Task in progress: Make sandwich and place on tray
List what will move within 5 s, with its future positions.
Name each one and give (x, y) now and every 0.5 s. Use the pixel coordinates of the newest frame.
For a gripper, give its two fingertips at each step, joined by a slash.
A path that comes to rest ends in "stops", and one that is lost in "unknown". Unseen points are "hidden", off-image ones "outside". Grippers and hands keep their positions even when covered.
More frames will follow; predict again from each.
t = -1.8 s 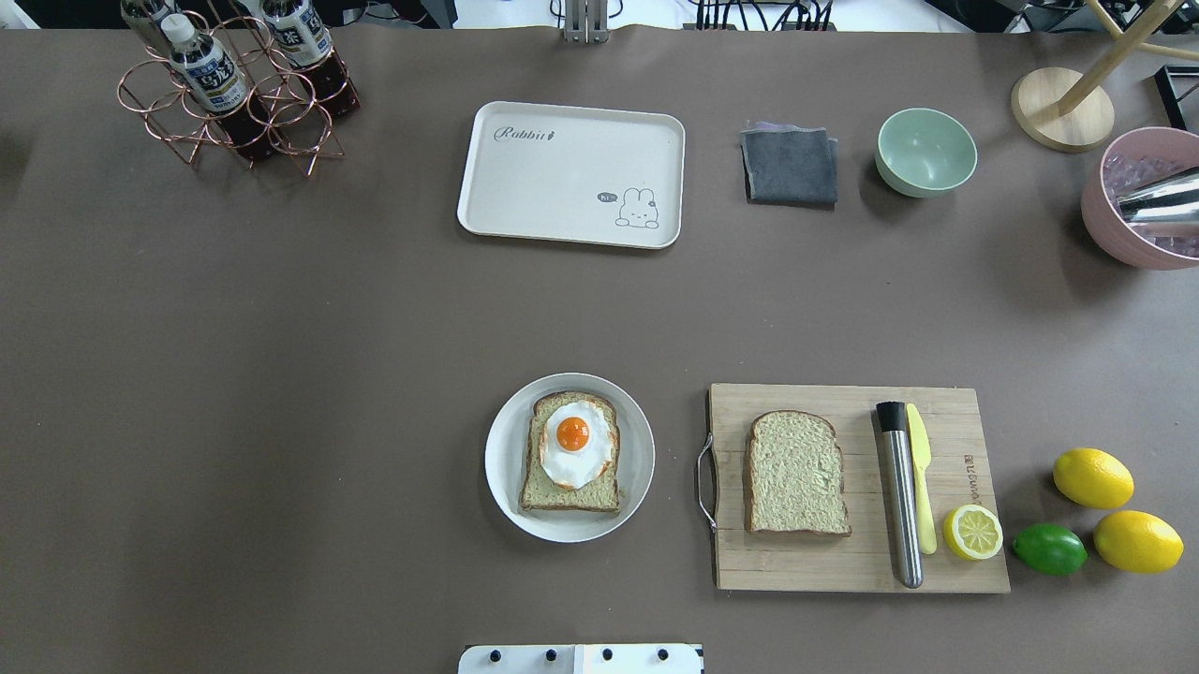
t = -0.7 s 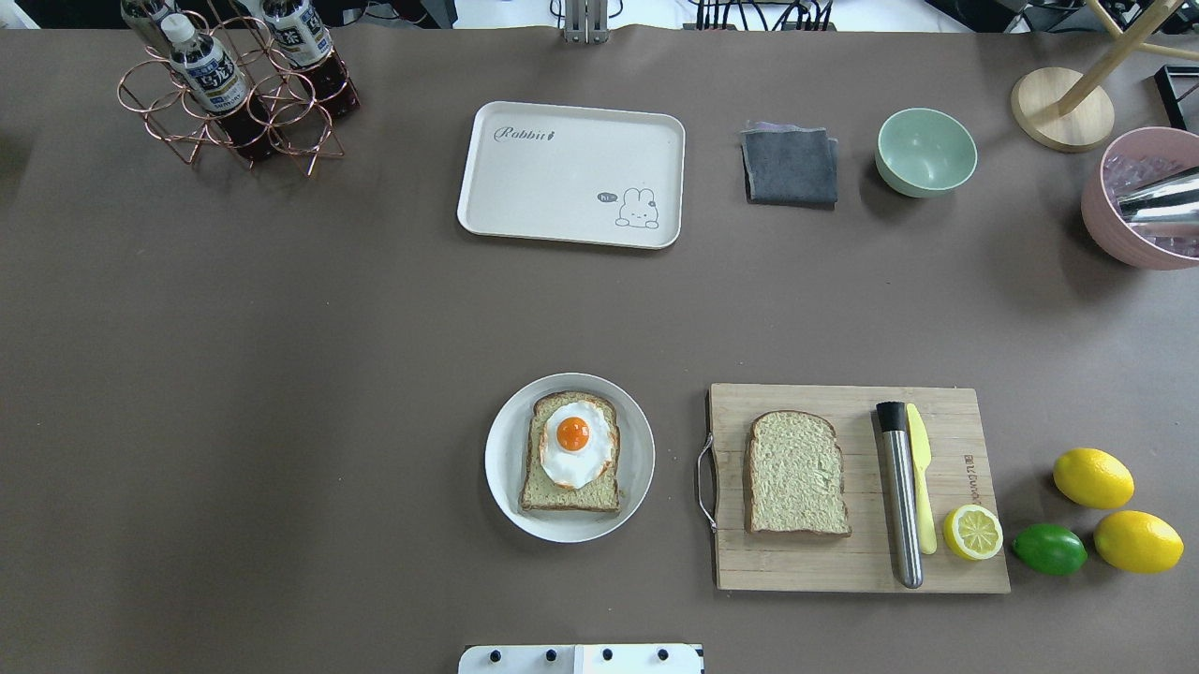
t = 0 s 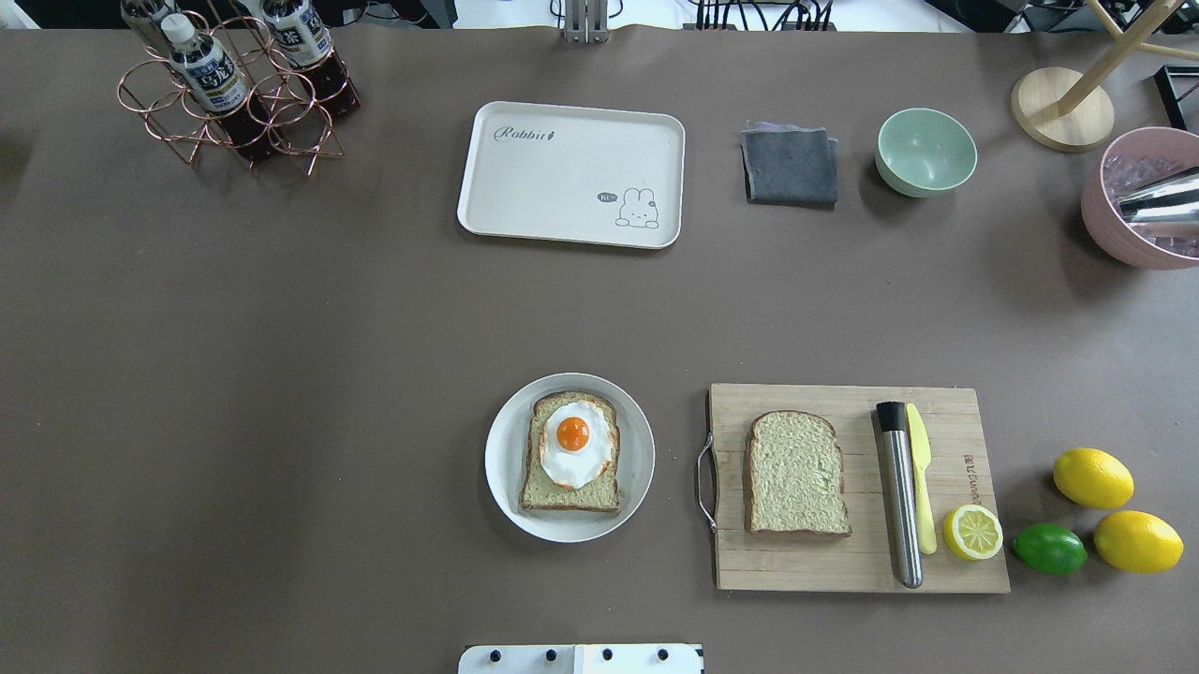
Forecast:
robot's right gripper: outside outside outside outside (1170, 369)/outside (987, 388)/(1049, 402) (865, 422)/(927, 432) (801, 435)/(860, 446) (803, 456)/(842, 463) (806, 464)/(846, 470) (811, 466)/(843, 471)

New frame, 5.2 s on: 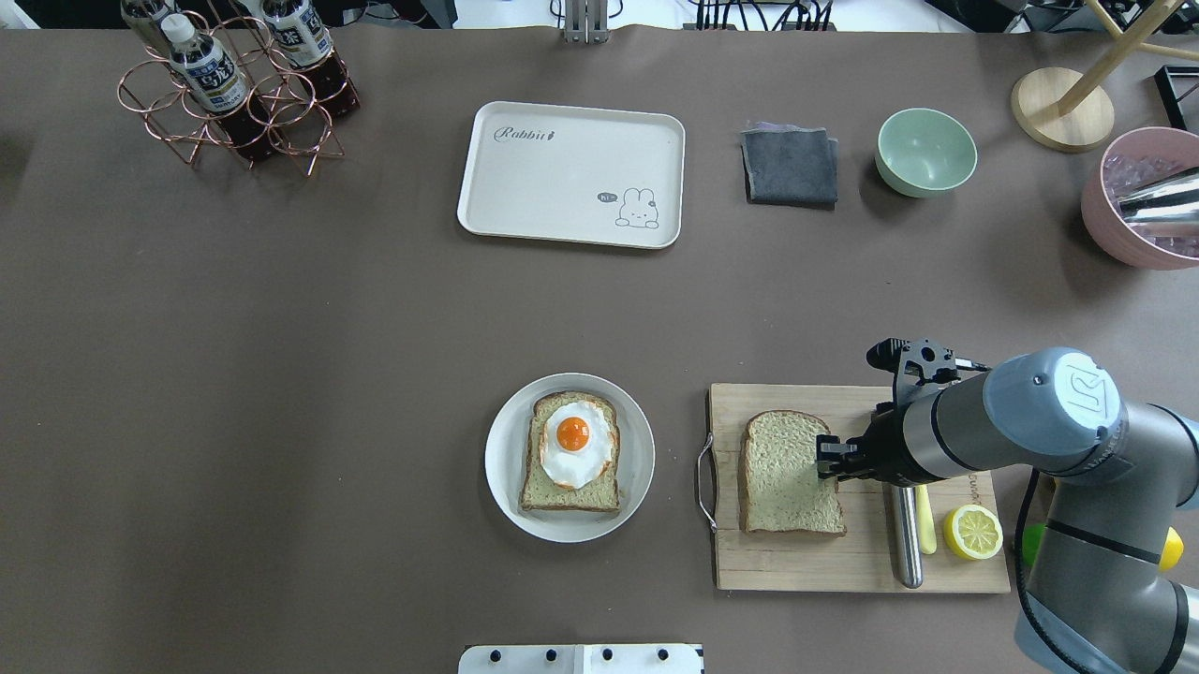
plain bread slice: (791, 474) (787, 474) (766, 465) (726, 450) (630, 456) (578, 467) (568, 454) (561, 438) (561, 444) (563, 451) (566, 453)
robot's right gripper: (819, 469)/(834, 471) (823, 473)/(826, 474) (815, 458)/(817, 459) (760, 442)/(763, 443) (667, 448)/(670, 449) (616, 462)/(619, 463) (597, 437)/(600, 438) (597, 431)/(600, 432) (598, 441)/(601, 442) (600, 449)/(603, 449) (593, 441)/(616, 448)

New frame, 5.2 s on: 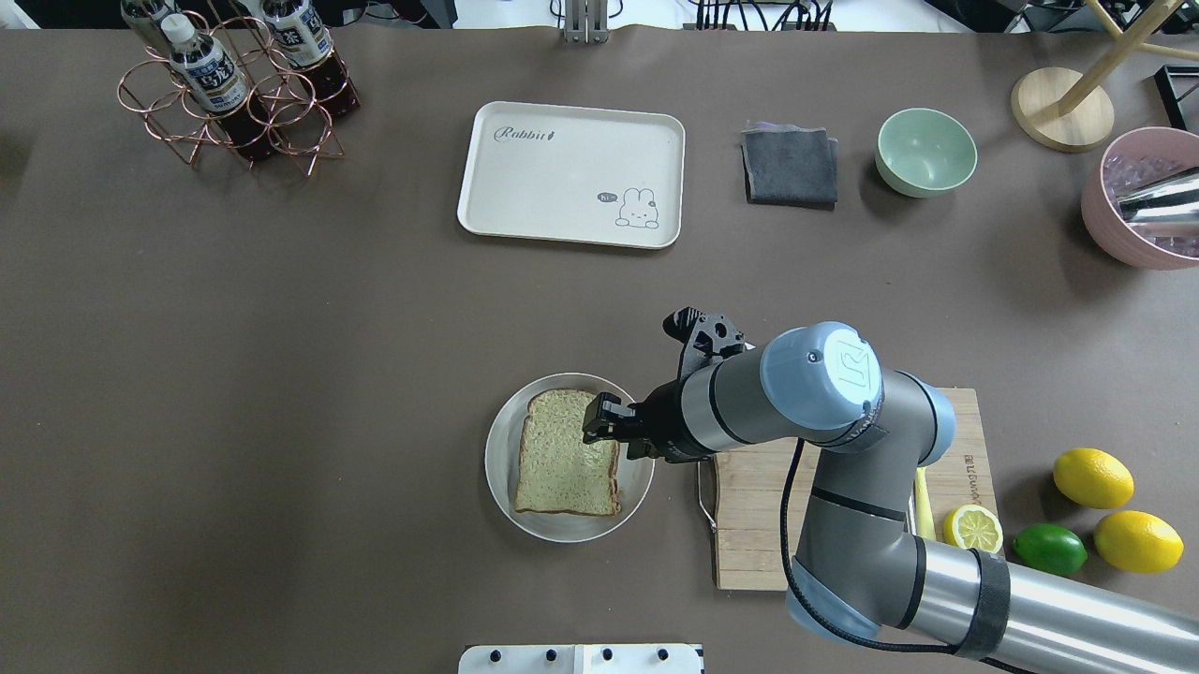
robot's left gripper: outside outside outside outside outside outside outside outside (146, 325)/(217, 325) (361, 403)/(420, 401) (442, 453)/(489, 452)
robot's right gripper: (588, 435)/(626, 448) (639, 394)/(700, 420) (781, 368)/(841, 391) (965, 362)/(1026, 374) (1177, 385)/outside outside outside outside outside outside outside

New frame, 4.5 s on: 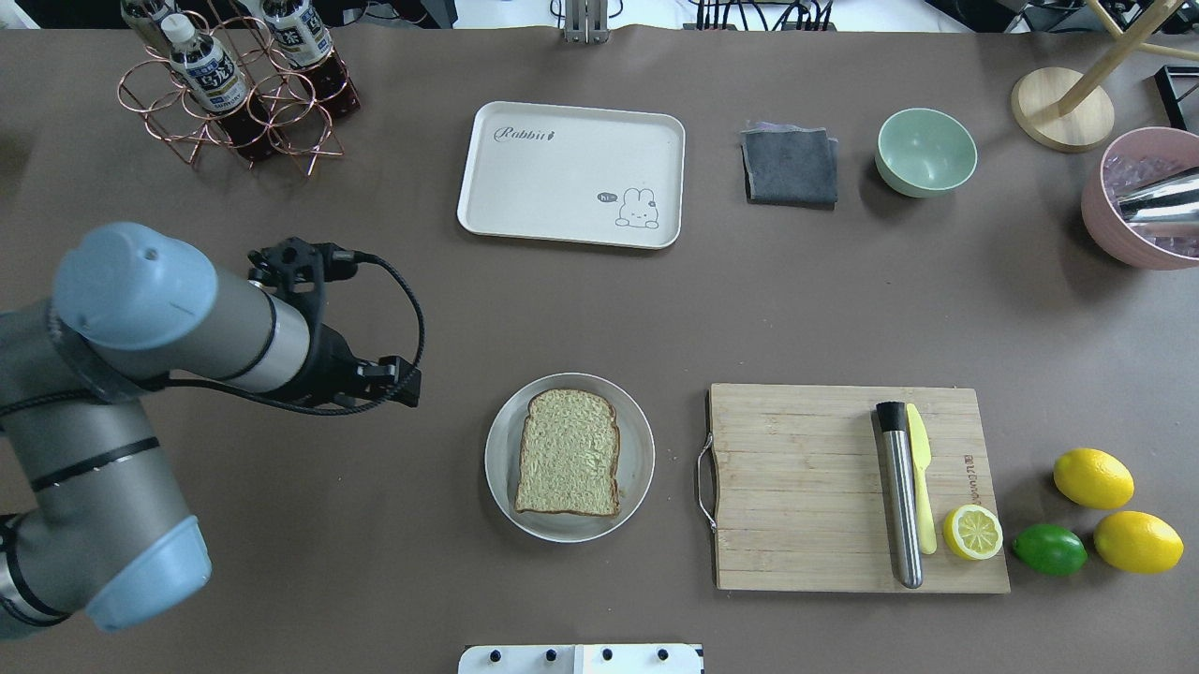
plain bread slice: (568, 453) (568, 453) (568, 453) (568, 453) (568, 453) (570, 458) (575, 464) (579, 431) (577, 389) (569, 269) (568, 188)
round white plate: (570, 457) (570, 457) (570, 457) (570, 457) (570, 457) (572, 460) (576, 464) (580, 432) (579, 391) (570, 272) (566, 191)
bread slice with egg: (571, 453) (571, 453) (571, 453) (571, 453) (571, 453) (573, 458) (576, 464) (581, 432) (579, 391) (571, 271) (570, 191)
robot's left gripper: (351, 397)/(411, 395) (437, 452)/(486, 451) (460, 456)/(500, 455) (473, 455)/(505, 454) (479, 460)/(504, 460) (483, 464)/(504, 464) (500, 462)/(502, 462) (509, 443)/(511, 443) (501, 399)/(503, 399) (496, 274)/(498, 273) (493, 194)/(495, 194)

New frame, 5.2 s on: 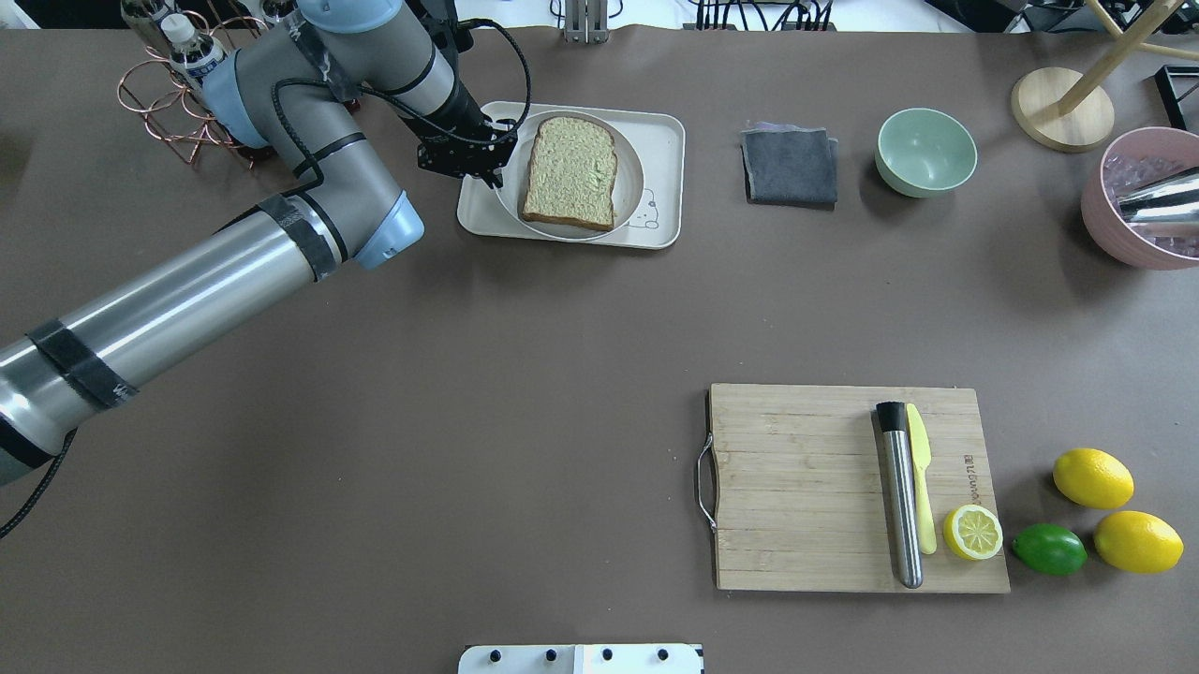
robot's left gripper: (499, 184)/(500, 183) (502, 175)/(504, 175) (502, 171)/(504, 171) (506, 172)/(508, 172) (506, 171)/(510, 170) (478, 166)/(526, 155) (388, 190)/(448, 180) (205, 235)/(280, 244) outside/(63, 307) outside outside

